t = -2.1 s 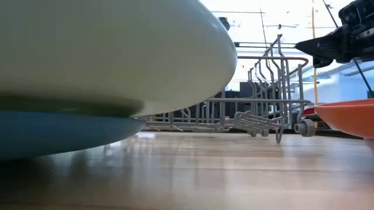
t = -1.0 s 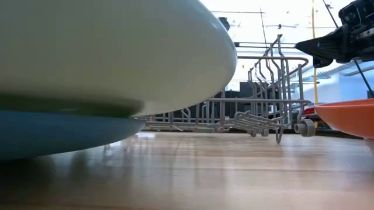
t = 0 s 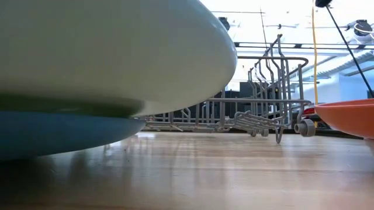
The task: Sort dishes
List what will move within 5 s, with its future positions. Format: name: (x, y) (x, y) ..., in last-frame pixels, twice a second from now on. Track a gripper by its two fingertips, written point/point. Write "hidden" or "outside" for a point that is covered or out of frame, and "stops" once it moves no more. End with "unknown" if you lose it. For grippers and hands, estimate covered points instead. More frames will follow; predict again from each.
pale green plate: (99, 50) (99, 50) (99, 50) (99, 50) (99, 50) (96, 51) (82, 57) (67, 64) (65, 59) (66, 50) (80, 39)
blue plate: (44, 132) (44, 132) (44, 132) (44, 132) (44, 132) (44, 131) (44, 129) (44, 126) (47, 121) (50, 115) (54, 114)
robot's left gripper: (104, 50)/(104, 50) (96, 10)/(96, 10) outside outside outside outside outside outside outside stops
robot's right gripper: outside outside outside outside outside (266, 41)/(200, 25) (227, 80)/(172, 52) (185, 104)/(146, 76) (133, 127)/(126, 118) (144, 100)/(141, 96) (151, 42)/(149, 40)

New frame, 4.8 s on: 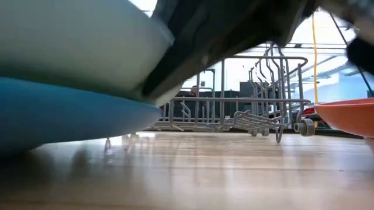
pale green plate: (67, 46) (100, 30) (133, 15) (167, 0) (167, 0) (167, 3) (167, 7) (167, 10) (168, 14) (166, 12) (163, 7)
blue plate: (53, 112) (56, 118) (58, 124) (61, 130) stops
robot's right gripper: (152, 86)/(151, 84) outside outside outside outside outside outside outside outside outside outside

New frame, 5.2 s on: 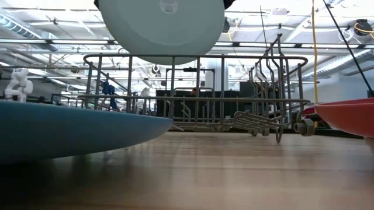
pale green plate: (161, 5) (150, 31) (137, 23) (123, 31) (122, 38) (116, 47) (117, 55) (114, 59) (113, 61) (112, 64) (111, 65)
robot's left gripper: outside outside outside outside outside (126, 2)/(126, 2) (127, 13)/(127, 13) (126, 19)/(129, 18) (119, 9)/(125, 5) (116, 7)/outside outside

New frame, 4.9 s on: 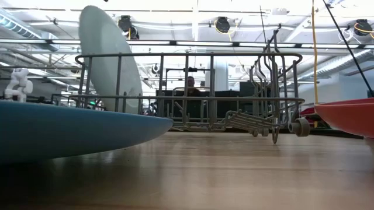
pale green plate: (111, 65) (109, 66) (108, 66) (107, 67) (107, 67) (107, 67) hidden hidden (130, 78) stops
blue plate: (61, 130) (61, 130) (61, 130) (61, 130) (61, 130) (61, 130) (60, 104) (58, 71) (34, 97) (47, 32) hidden
robot's left gripper: (111, 1)/outside outside outside outside outside outside outside outside outside outside outside

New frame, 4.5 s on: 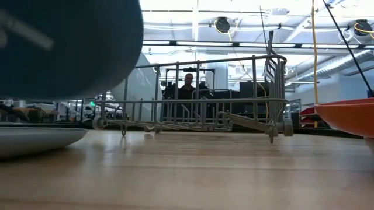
blue plate: (47, 32) hidden hidden hidden hidden (192, 0) (190, 0) (168, 18) (159, 52) (155, 63) (154, 67)
gray wire dish rack: (193, 96) (193, 96) (193, 96) (193, 96) (193, 96) (193, 96) (193, 96) (193, 96) (192, 96) (185, 95) (185, 95)
robot's left gripper: outside outside outside outside outside outside outside outside (157, 0)/(157, 0) (153, 16)/(153, 16) (152, 19)/(152, 19)

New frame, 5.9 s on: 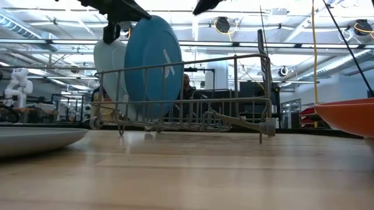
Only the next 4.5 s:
blue plate: (153, 67) (151, 68) (149, 69) (146, 69) (144, 71) (151, 75) (151, 75) (150, 75) (149, 76) (146, 77)
robot's left gripper: (151, 20)/(151, 20) (151, 21)/(151, 20) (147, 19)/(148, 17) (147, 18)/(148, 16) (146, 21)/(148, 15) (140, 11)/(143, 2) outside (154, 10)/(154, 10) (155, 25)/(155, 25) (145, 30)/(145, 30)

